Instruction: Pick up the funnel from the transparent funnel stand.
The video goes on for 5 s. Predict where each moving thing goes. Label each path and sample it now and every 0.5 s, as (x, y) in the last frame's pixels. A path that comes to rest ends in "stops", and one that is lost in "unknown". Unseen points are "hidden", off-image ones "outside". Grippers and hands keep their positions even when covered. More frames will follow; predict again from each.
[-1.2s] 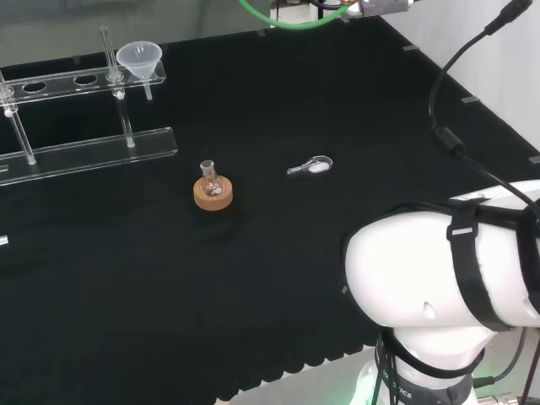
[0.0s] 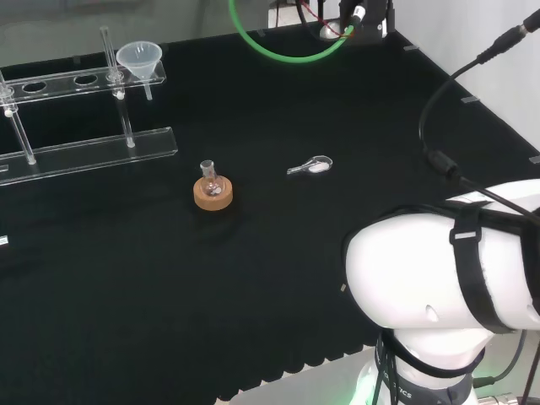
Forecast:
robot's hand: outside outside outside outside outside (147, 4) (122, 23) (104, 40) (110, 53) (113, 46) (132, 48)

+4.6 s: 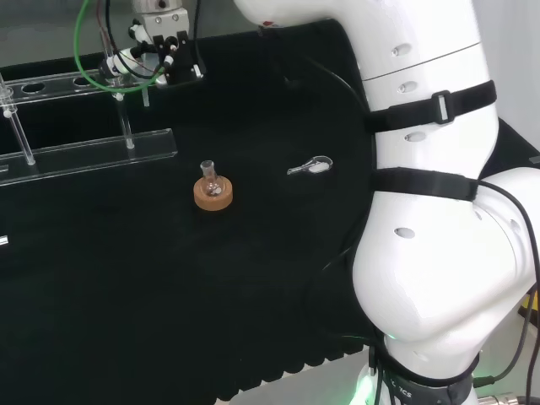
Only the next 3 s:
translucent plastic funnel: (139, 69) (137, 69) (133, 71) (131, 64) (128, 40) (138, 2) (173, 14)
robot's hand: (117, 48) (133, 51) (124, 67) (124, 62) (124, 42) outside (174, 13)

